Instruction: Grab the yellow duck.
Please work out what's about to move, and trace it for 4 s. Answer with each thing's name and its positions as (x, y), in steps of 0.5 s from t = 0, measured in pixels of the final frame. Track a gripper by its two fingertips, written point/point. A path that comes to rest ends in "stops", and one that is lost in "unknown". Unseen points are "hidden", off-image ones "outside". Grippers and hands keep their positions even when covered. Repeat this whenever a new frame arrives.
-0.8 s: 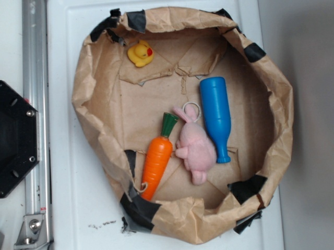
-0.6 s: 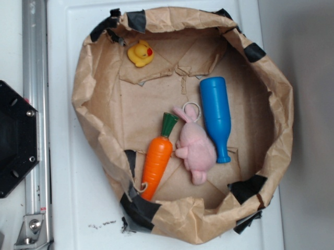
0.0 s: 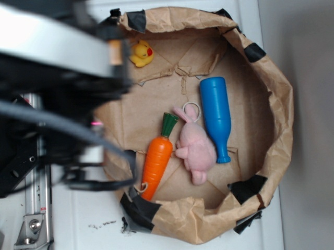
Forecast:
black robot gripper: (44, 99)/(107, 99) (127, 66)/(190, 82) (120, 56)/(173, 78) (117, 45)/(160, 72) (121, 42)/(161, 68) (125, 44)/(157, 64) (129, 47)/(152, 61) (137, 51)/(153, 60) (159, 61)/(178, 63)

